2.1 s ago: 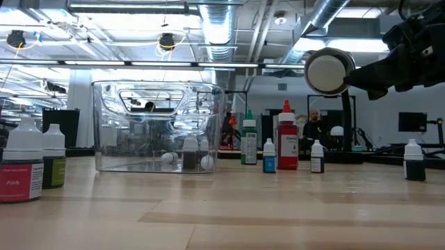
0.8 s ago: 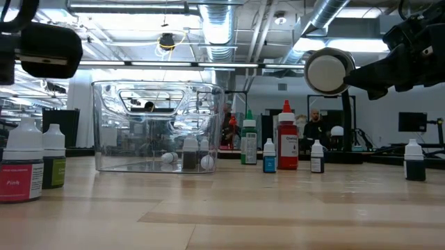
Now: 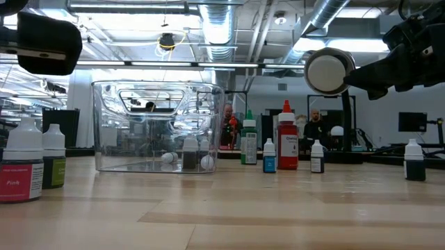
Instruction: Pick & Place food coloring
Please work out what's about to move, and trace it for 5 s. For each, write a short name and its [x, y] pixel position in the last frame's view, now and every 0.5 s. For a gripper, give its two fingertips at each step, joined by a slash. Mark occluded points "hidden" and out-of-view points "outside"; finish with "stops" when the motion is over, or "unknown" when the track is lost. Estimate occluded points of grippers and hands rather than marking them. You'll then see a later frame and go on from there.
small dark food coloring bottle: hidden hidden hidden hidden [174, 64] [187, 82] [201, 110] [203, 136] [204, 145] stops
robot's left gripper: outside outside outside [143, 17]/[139, 11] [169, 50]/[171, 47] [194, 79]/[196, 77] [207, 114]/[205, 114] [204, 133]/[201, 134] [207, 134]/[204, 135] stops

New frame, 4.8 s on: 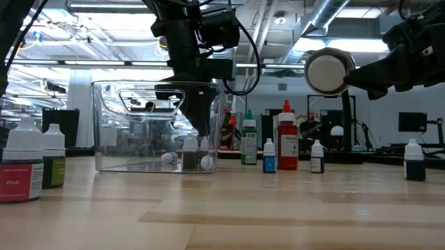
olive-label food coloring bottle: [53, 157] [53, 157] [53, 157] [53, 157] [53, 157] [53, 157] [53, 157] [53, 157] [53, 157] [53, 157] [40, 158]
robot's left gripper: [207, 134]/[204, 135] [208, 134]/[204, 135] [208, 134]/[204, 136] [208, 132]/[203, 134] [203, 83]/[198, 84] [114, 4]/[92, 2] outside outside [60, 87]/[21, 90] [64, 126]/[27, 129] [62, 152]/[24, 158]

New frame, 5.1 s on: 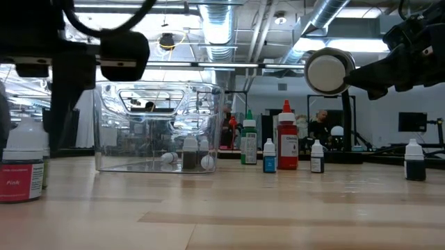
olive-label food coloring bottle: [37, 158] hidden [3, 148] hidden [138, 40] [155, 56] [170, 76] [172, 84] [186, 121] [185, 135] [186, 142]
robot's left gripper: [55, 151]/[13, 157] [28, 150]/outside outside outside [111, 9]/[102, 5] [166, 54]/[164, 51] [174, 74]/[175, 72] [176, 82]/[176, 81] [191, 117]/[191, 117] [189, 130]/[189, 130] [189, 131]/[188, 132]

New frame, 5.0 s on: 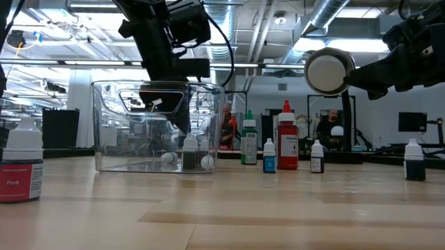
olive-label food coloring bottle: [186, 142] [182, 147] [181, 149] stops
pink-label food coloring bottle: [22, 162] [22, 162] [22, 162] [22, 162] [22, 162] [22, 162] [22, 162] [22, 162] [22, 162] [22, 162] [29, 154]
robot's left gripper: [189, 131]/[188, 132] [186, 136]/[184, 138] [186, 137]/[183, 138] [187, 137]/[182, 139] [187, 133]/[181, 135] [192, 95]/[185, 96] [142, 38]/[123, 40] outside outside [55, 84]/[12, 93] [37, 126]/outside

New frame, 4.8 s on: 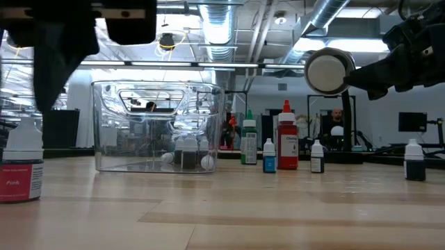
pink-label food coloring bottle: [22, 162] [38, 145] [54, 127] [71, 110] [197, 56] [192, 82] [187, 115] [189, 141] [190, 146] stops
robot's left gripper: [40, 111]/outside [44, 146]/outside [29, 169]/outside [85, 118]/[65, 118] [210, 48]/[208, 45] [198, 87]/[199, 86] [190, 118]/[189, 118] [193, 140]/[190, 142] [193, 140]/[190, 141] [196, 139]/[190, 142] [200, 124]/[196, 126]

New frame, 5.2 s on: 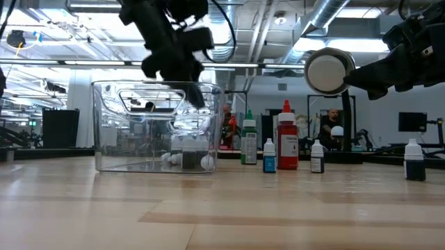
robot's left gripper: [203, 108]/[200, 109] [224, 75]/[217, 78] [215, 59]/[213, 56] [146, 57]/[142, 53] [111, 49]/[106, 43] [110, 18]/[102, 11] [108, 26]/[99, 18] [114, 61]/[107, 54] stops
robot's right gripper: [349, 77]/[344, 81] [349, 77]/[344, 81] [349, 77]/[344, 81] [349, 77]/[344, 81] [349, 77]/[344, 81] [349, 77]/[344, 81] [349, 77]/[344, 81] [349, 77]/[344, 81] [349, 77]/[344, 81] [347, 52]/[342, 59] outside

